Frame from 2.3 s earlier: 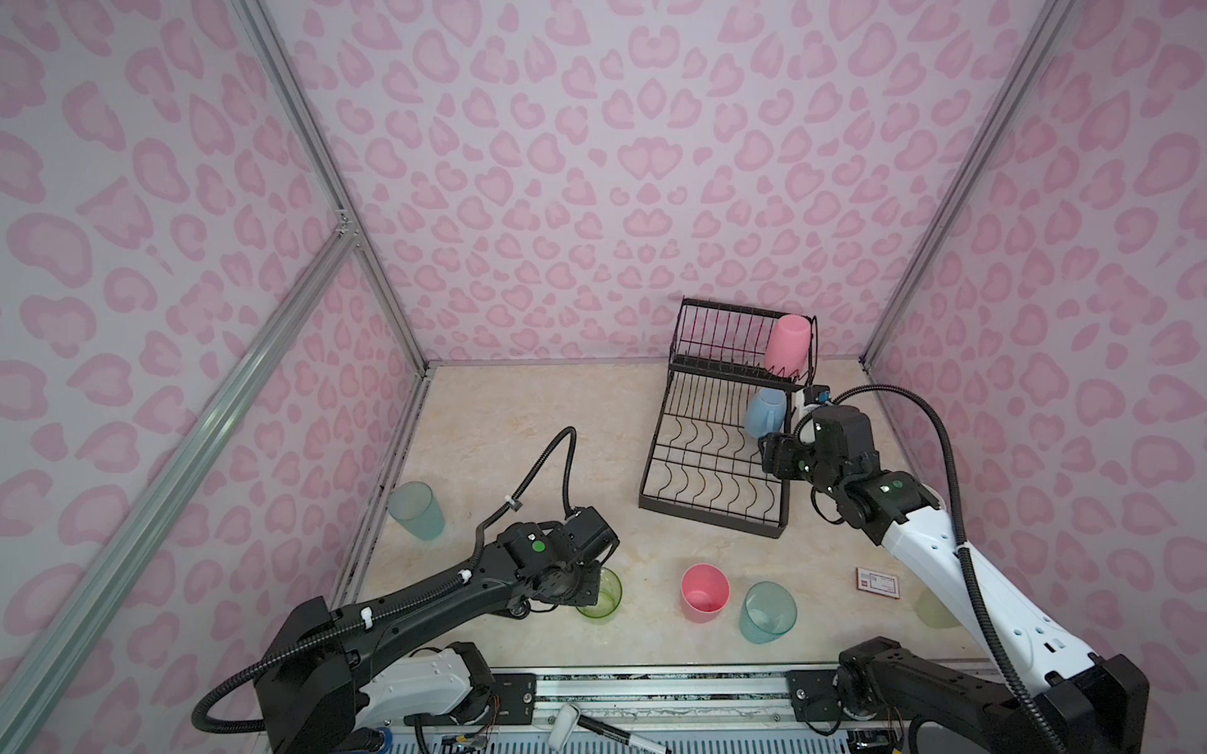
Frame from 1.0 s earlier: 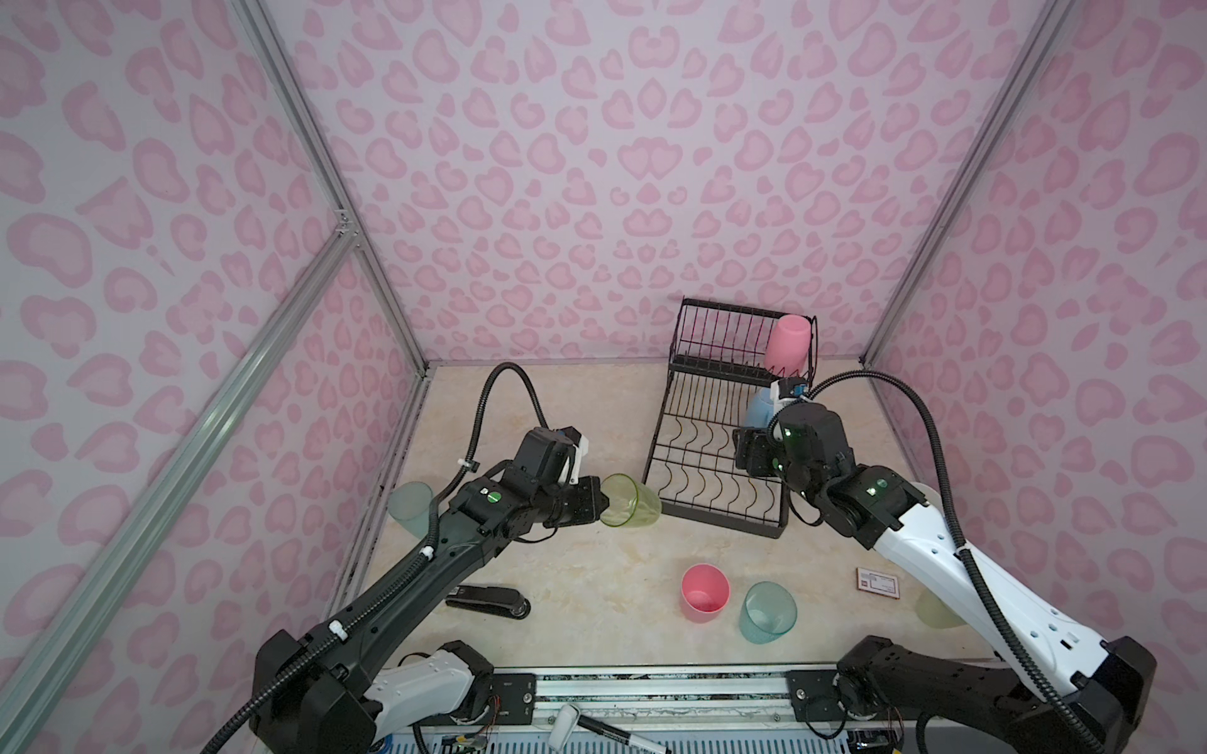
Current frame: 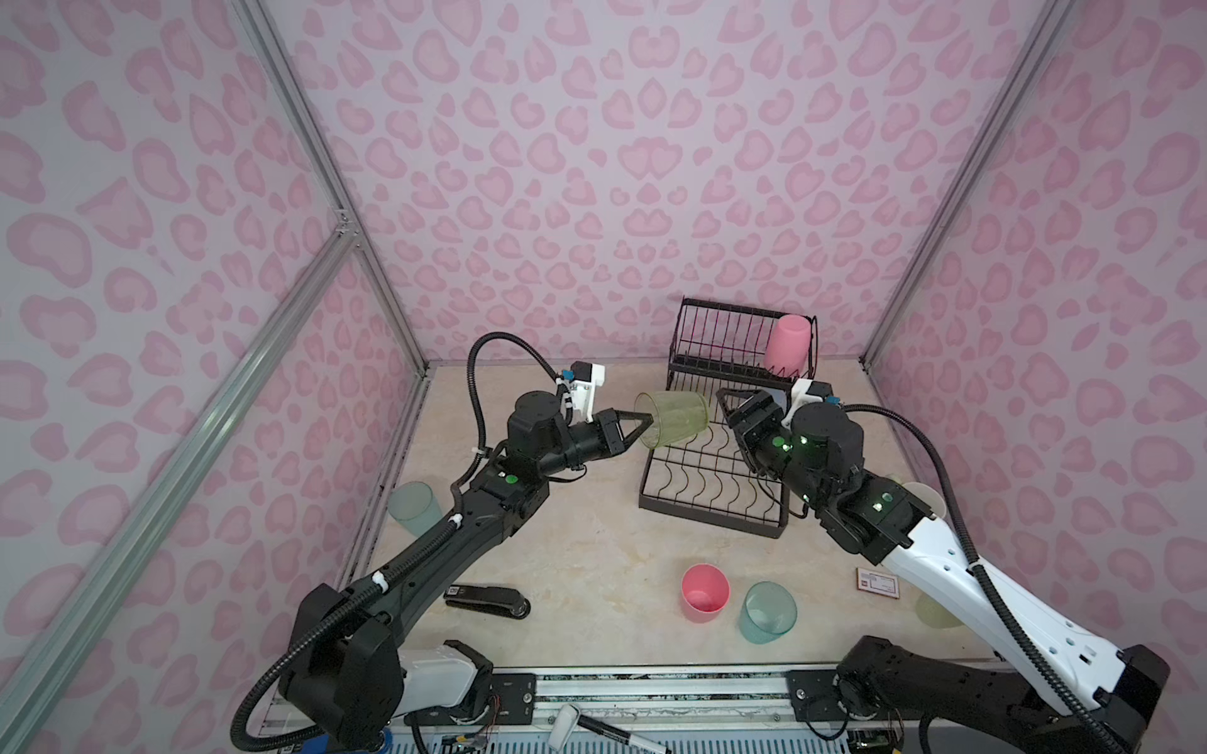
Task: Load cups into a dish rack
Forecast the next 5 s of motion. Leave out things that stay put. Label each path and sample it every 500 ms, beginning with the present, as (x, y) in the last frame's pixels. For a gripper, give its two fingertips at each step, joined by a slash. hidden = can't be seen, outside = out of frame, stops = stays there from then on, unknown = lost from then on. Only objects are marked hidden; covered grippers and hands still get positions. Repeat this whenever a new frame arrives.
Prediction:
translucent green cup: (671, 417) (682, 402) (691, 392) (693, 388) (690, 388) (698, 385) (722, 372) hidden hidden hidden hidden
robot's left gripper: (651, 420)/(652, 419) (662, 405)/(663, 405) (670, 394)/(671, 394) (676, 390)/(678, 390) (677, 388)/(682, 387) (672, 390)/(683, 387) (658, 391)/(673, 388) (629, 396)/(660, 389) (595, 422)/(639, 422) (593, 436)/(638, 446) (596, 435)/(640, 446)
robot's right gripper: (720, 392)/(733, 422) (730, 374)/(733, 409) (712, 361)/(712, 397) (702, 360)/(702, 396) (699, 360)/(698, 392) (708, 357)/(710, 388) (734, 348)/(742, 377) (762, 318)/(785, 345) (745, 289)/(783, 306) (727, 289)/(766, 298) (737, 296)/(773, 303)

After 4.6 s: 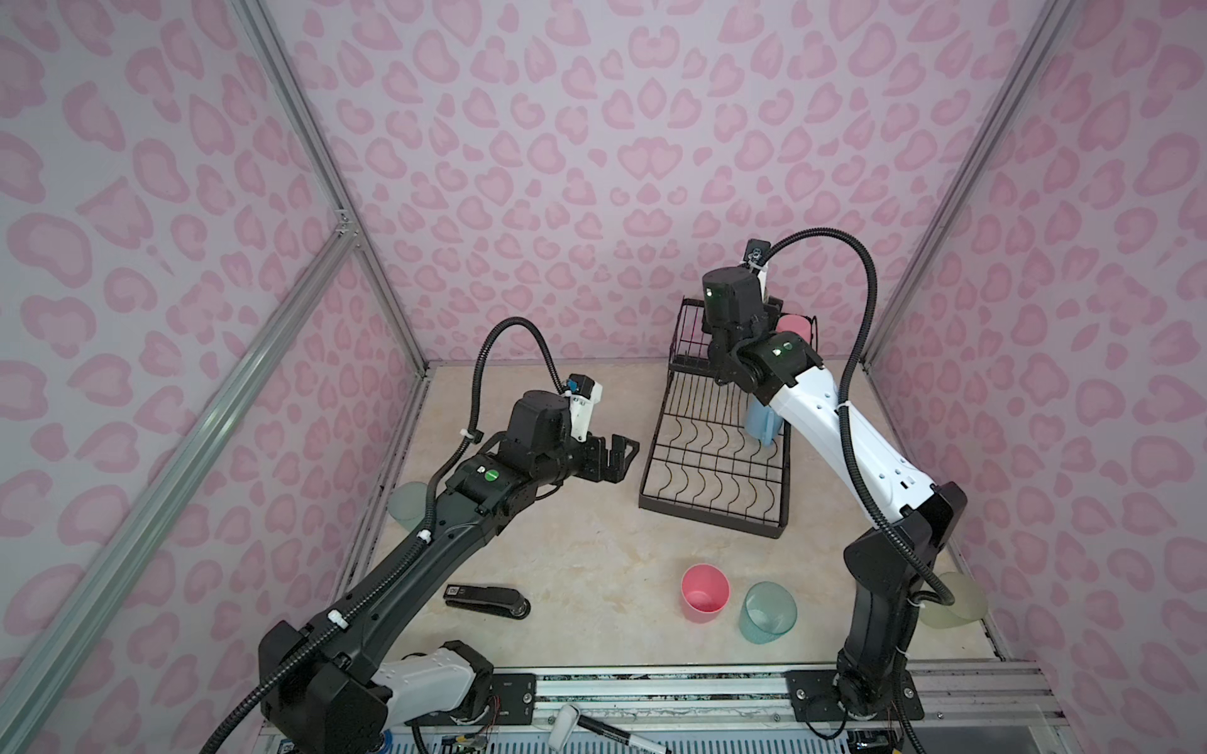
robot's left gripper: (593, 436)/(638, 447) (597, 434)/(641, 446) (599, 437)/(642, 448) (600, 437)/(643, 449) (600, 438)/(644, 449) (600, 438)/(644, 449) (597, 436)/(640, 447) (583, 430)/(628, 439) (553, 413)/(603, 418) (470, 424)/(527, 418) (418, 471)/(470, 460)
robot's right gripper: (727, 290)/(766, 298) (736, 299)/(772, 306) (729, 305)/(763, 310) (730, 312)/(763, 317) (731, 315)/(765, 320) (728, 309)/(770, 316) (727, 293)/(777, 300) (749, 305)/(809, 311) (729, 368)/(788, 362) (665, 450)/(710, 424) (630, 511)/(661, 471)

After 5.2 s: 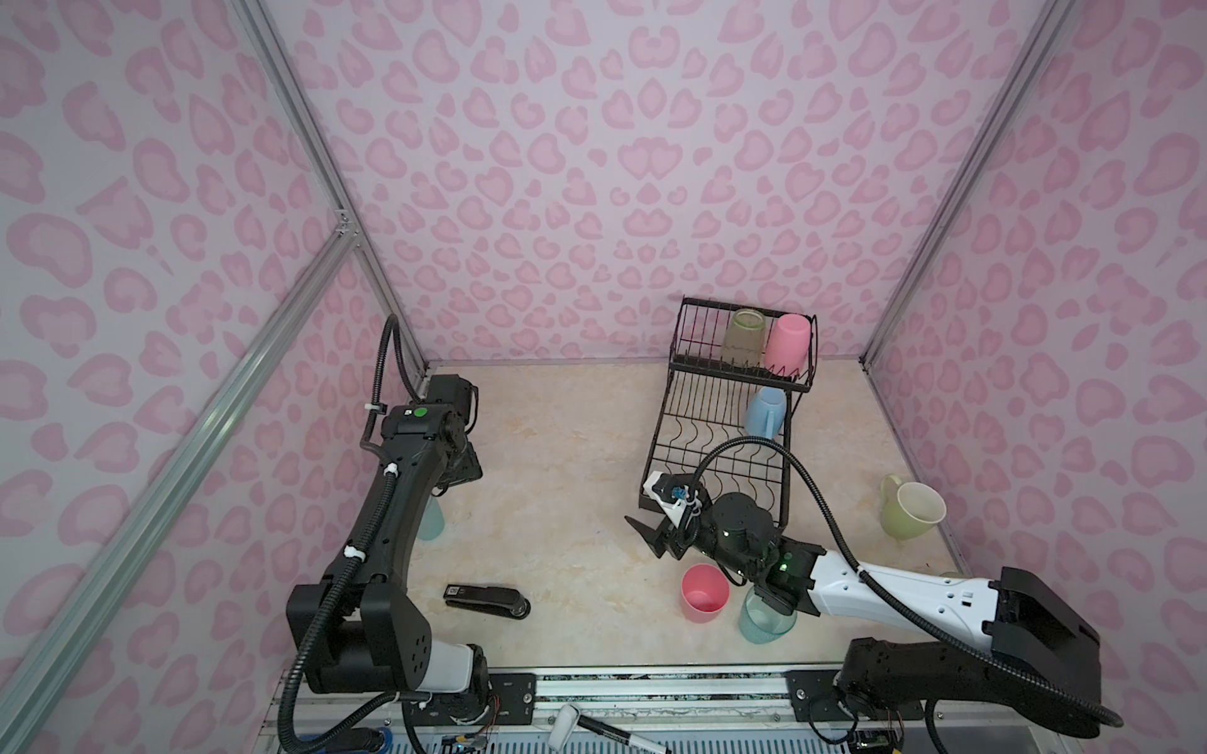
tall frosted teal cup: (417, 509) (417, 509) (417, 509) (415, 509) (422, 489) (460, 457) (532, 425) (577, 404) (591, 398) (599, 398) (605, 397)
robot's left gripper: (408, 488)/(457, 474) (415, 492)/(453, 478) (422, 499)/(442, 490) (429, 497)/(435, 495) (428, 487)/(432, 486) (483, 435)/(486, 433) (544, 404)/(546, 402) (566, 400)/(567, 399) (577, 396)/(578, 396) stops
robot's right gripper: (626, 518)/(655, 479) (594, 549)/(616, 505) (584, 555)/(605, 510) (587, 545)/(611, 502) (586, 536)/(611, 496) (564, 486)/(597, 456) (575, 416)/(618, 411) (625, 379)/(652, 400) (621, 372)/(634, 400) (616, 363)/(620, 394) (613, 362)/(615, 392)

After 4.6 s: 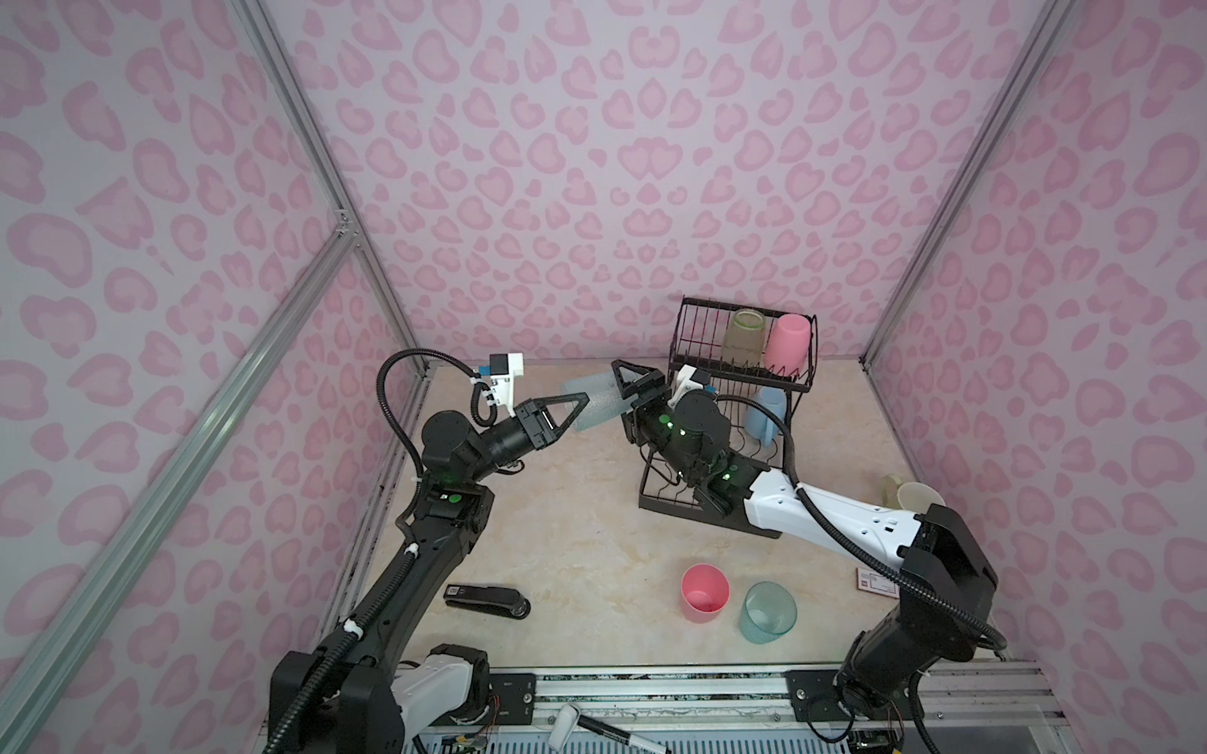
robot's left gripper: (586, 398)/(586, 397) (587, 399)/(587, 398) (586, 400)/(589, 397) (584, 404)/(591, 398) (577, 407)/(593, 398) (568, 422)/(600, 409) (551, 412)/(603, 411) (567, 433)/(616, 454) (581, 434)/(627, 458) stops
robot's right gripper: (615, 362)/(618, 393) (612, 363)/(613, 393) (616, 360)/(619, 385) (643, 358)/(656, 380) (675, 340)/(702, 359) (705, 302)/(743, 318) (705, 280)/(745, 288) (703, 270)/(739, 273) (692, 278)/(726, 280) (685, 290)/(718, 291) (689, 297)/(721, 299)

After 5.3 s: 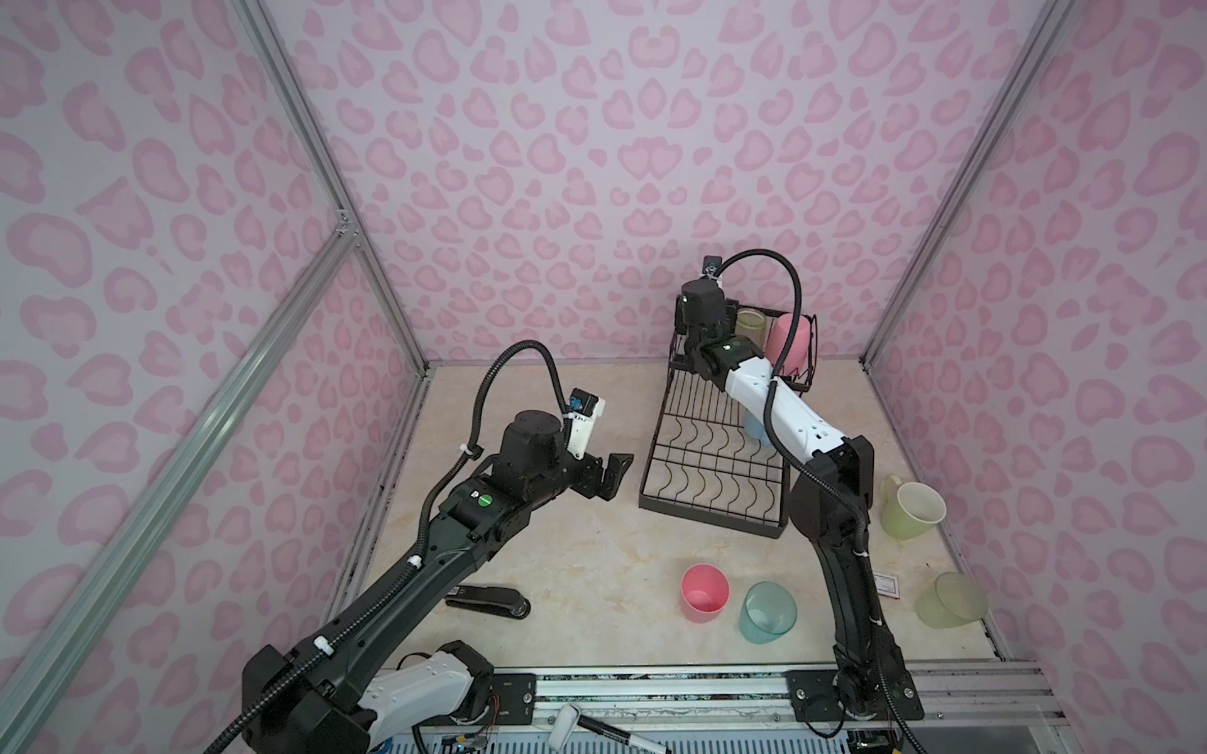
robot's left gripper: (587, 435)/(632, 458) (587, 435)/(632, 458) (586, 435)/(631, 457) (587, 435)/(632, 455) (591, 443)/(633, 456) (623, 475)/(662, 492) (660, 522)/(690, 548) (676, 553)/(698, 578) (685, 560)/(702, 579) (692, 567)/(699, 575) (695, 569)/(697, 571)
robot's right gripper: (691, 297)/(724, 300) (686, 285)/(728, 288) (689, 266)/(737, 270) (717, 265)/(770, 271) (744, 370)/(792, 371) (761, 449)/(804, 453) (783, 466)/(823, 474) (788, 472)/(827, 481) stops

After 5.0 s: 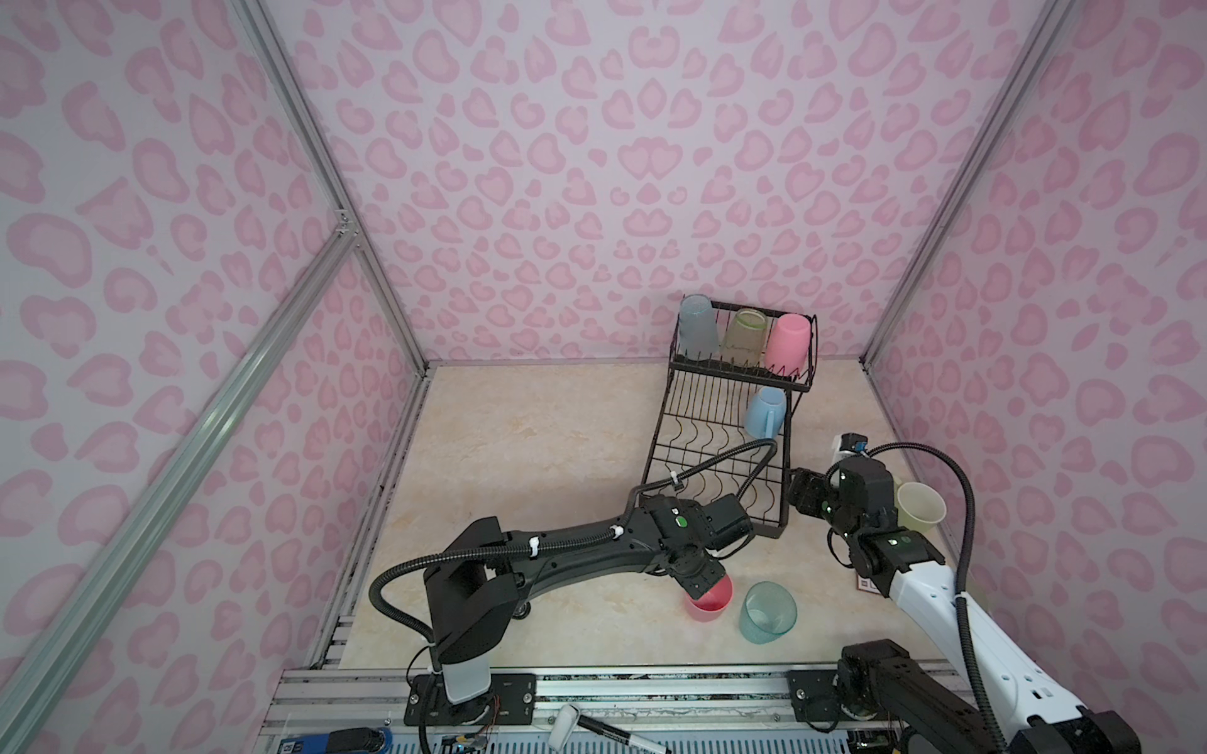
pink cup: (707, 592) (692, 558) (654, 494) (645, 458) (641, 435) (641, 431) (640, 429) (638, 425) (636, 422) (642, 422) (664, 422)
robot's left gripper: (695, 569)/(697, 571) (677, 537)/(679, 539) (634, 478)/(636, 479) (627, 435)/(629, 436) (614, 429)/(616, 429) (610, 426)/(612, 426) (611, 424)/(613, 424) (610, 420)/(612, 420) (609, 418)/(611, 418) (607, 419)/(621, 420) (603, 421)/(631, 423)
robot's right gripper: (789, 473)/(827, 483) (789, 474)/(827, 484) (789, 475)/(827, 485) (762, 449)/(800, 459) (742, 421)/(766, 443) (716, 414)/(720, 444) (678, 400)/(671, 432) (660, 398)/(650, 431) (650, 397)/(639, 429) (655, 397)/(646, 425) (679, 394)/(676, 420)

